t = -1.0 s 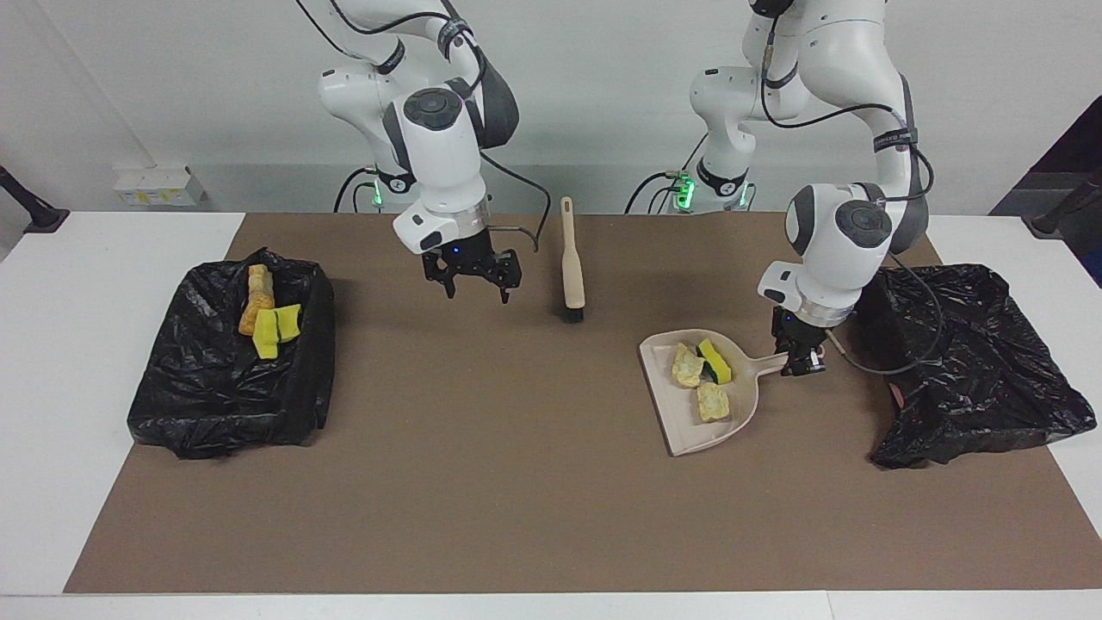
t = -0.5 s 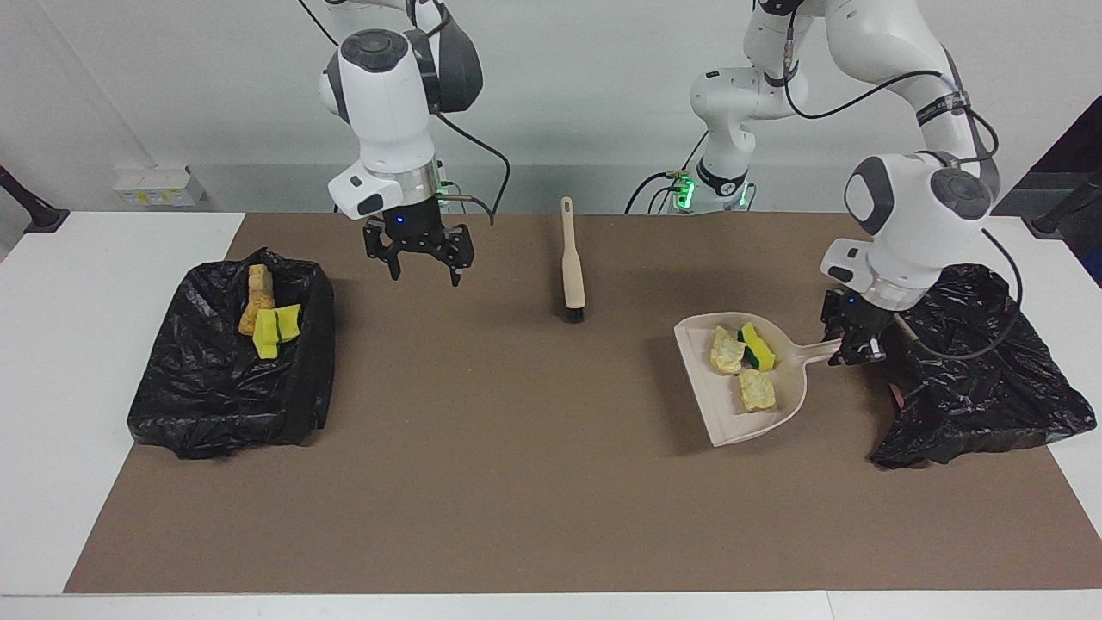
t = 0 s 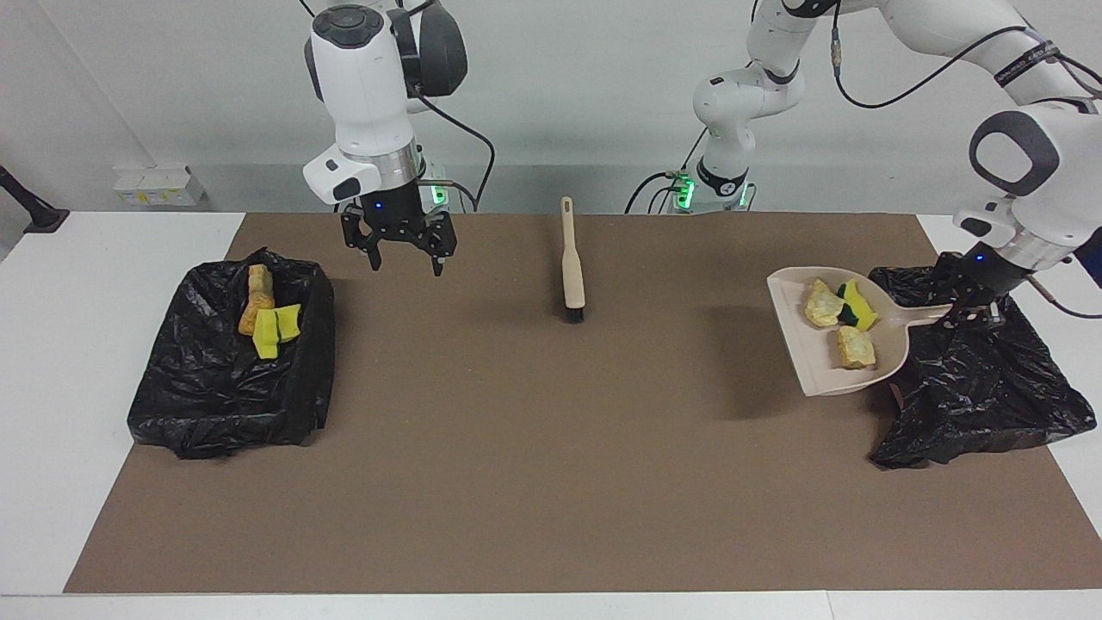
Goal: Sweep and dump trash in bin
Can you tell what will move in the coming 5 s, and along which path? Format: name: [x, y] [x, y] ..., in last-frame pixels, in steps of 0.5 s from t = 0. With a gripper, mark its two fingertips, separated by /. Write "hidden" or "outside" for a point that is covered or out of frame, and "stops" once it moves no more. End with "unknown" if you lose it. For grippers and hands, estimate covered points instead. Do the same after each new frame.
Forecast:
beige dustpan: [844, 329] [940, 304] [1013, 313] [1061, 324] [1071, 314] [975, 324] [868, 357] [764, 386] [670, 401] [609, 411] [586, 414]
small striped pastry: [823, 305] [916, 280] [973, 294] [925, 327] [921, 331] hidden [921, 331] stops
small striped pastry: [854, 348] [956, 319] [1013, 330] [959, 381] [957, 382] hidden [957, 382] stops
yellow and green sponge piece: [856, 305] [952, 278] [1007, 286] [981, 332] [985, 346] hidden [985, 346] stops
robot's left gripper: [927, 315]/[936, 329] [1029, 274]/[1040, 288] outside outside outside [1085, 243]/outside [941, 276]/[959, 286] [795, 302]/[813, 309] [687, 320]/[704, 325] [621, 325]/[638, 329] [577, 343]/[597, 346]
robot's right gripper: [380, 268]/[436, 273] [315, 265]/[374, 272] [214, 221]/[277, 228] [214, 218]/[275, 223] [222, 218]/[283, 223] [222, 219]/[284, 223] [235, 220]/[298, 224] stops

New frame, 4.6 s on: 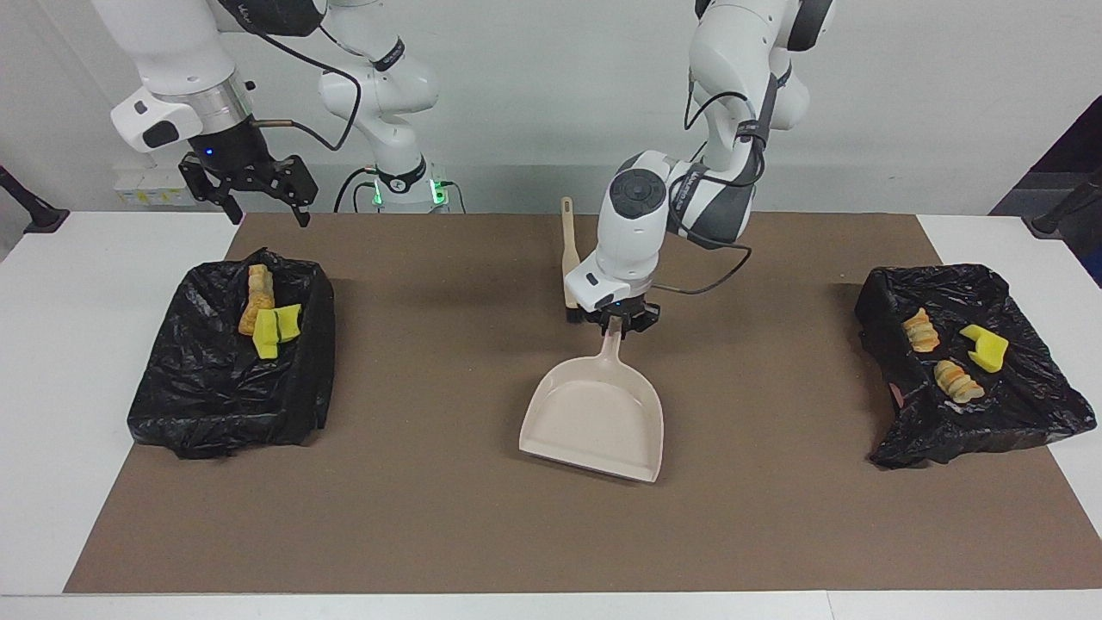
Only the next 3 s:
robot's left gripper: [607, 332]/[623, 336] [582, 347]/[612, 350] [670, 364]/[722, 364] [781, 359]/[836, 360] [847, 279]/[902, 276] [847, 241]/[901, 237] [845, 241]/[901, 239]

